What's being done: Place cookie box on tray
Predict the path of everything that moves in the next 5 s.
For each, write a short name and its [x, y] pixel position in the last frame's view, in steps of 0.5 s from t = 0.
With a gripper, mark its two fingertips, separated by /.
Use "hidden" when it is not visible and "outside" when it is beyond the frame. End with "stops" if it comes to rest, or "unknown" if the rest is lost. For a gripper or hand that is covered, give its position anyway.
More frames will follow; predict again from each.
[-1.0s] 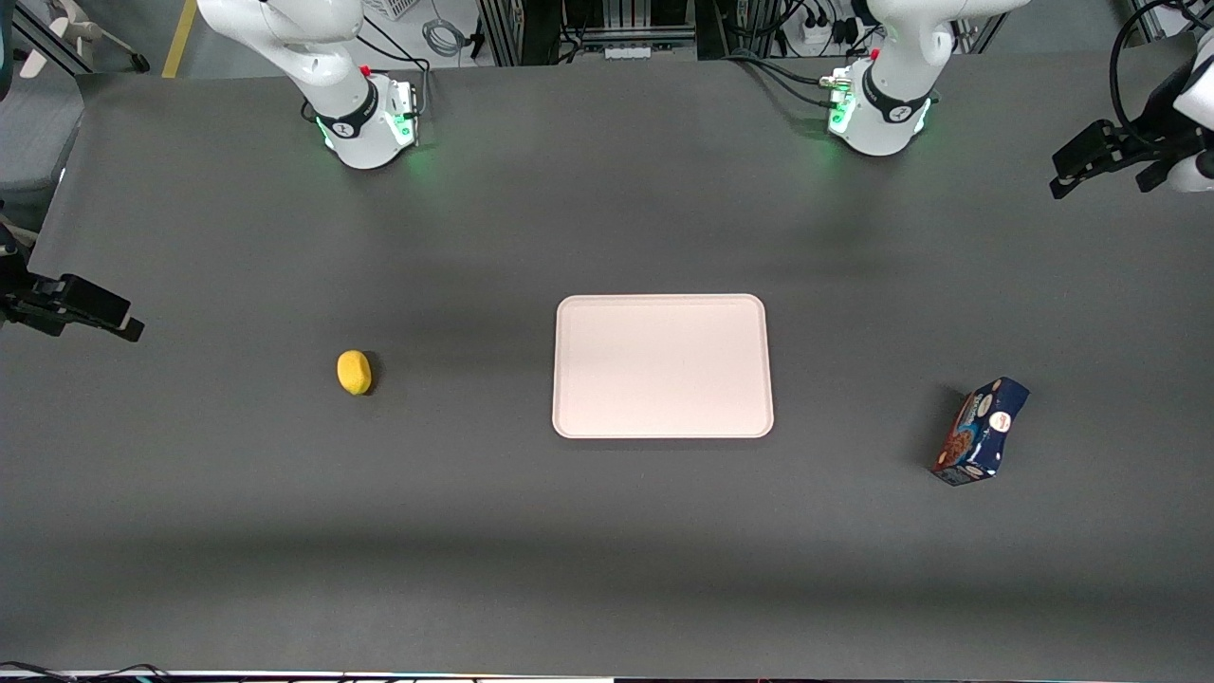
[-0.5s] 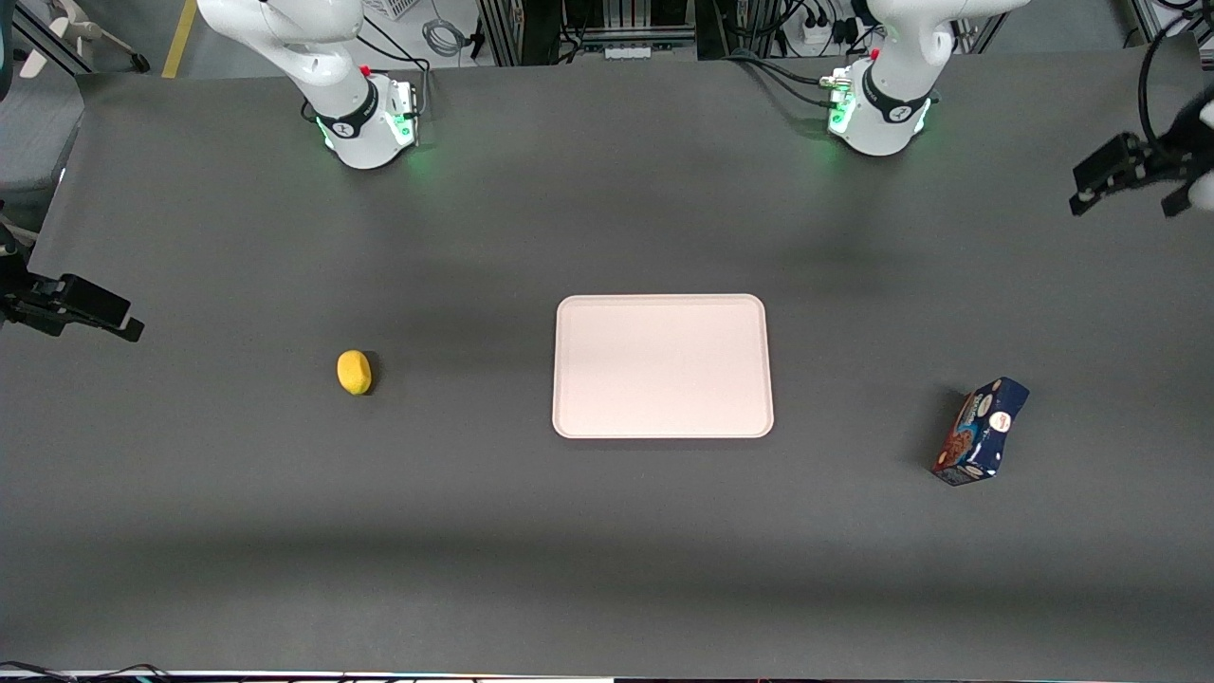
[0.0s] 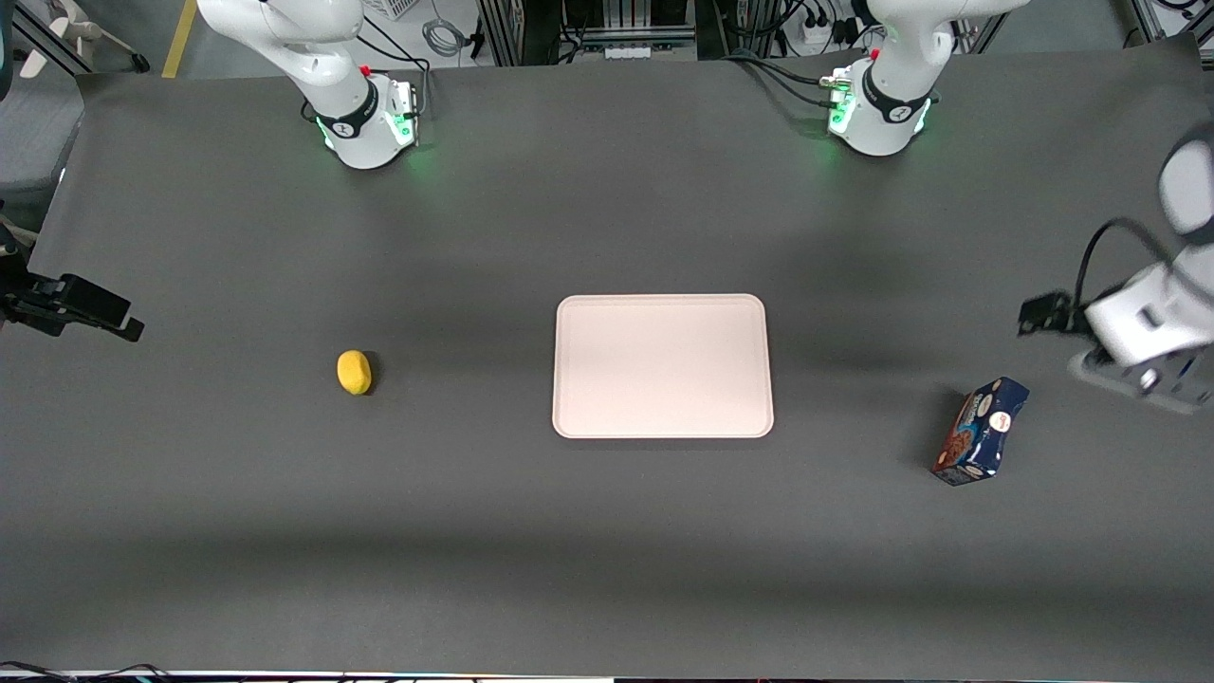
blue cookie box: [981, 431] [981, 431] [981, 431] [991, 433] [1018, 387] [915, 333] [788, 340] [760, 361] [754, 369] stops
right gripper: [1020, 332]/[1024, 307] [986, 419]/[981, 391] [978, 431]/[981, 400] [984, 435]/[989, 404] [1013, 391]/[1016, 367] [910, 342]/[910, 321] [781, 347]/[781, 327] [751, 367]/[751, 346] [741, 373]/[741, 349] [776, 372]/[776, 351] [955, 263]/[949, 236]

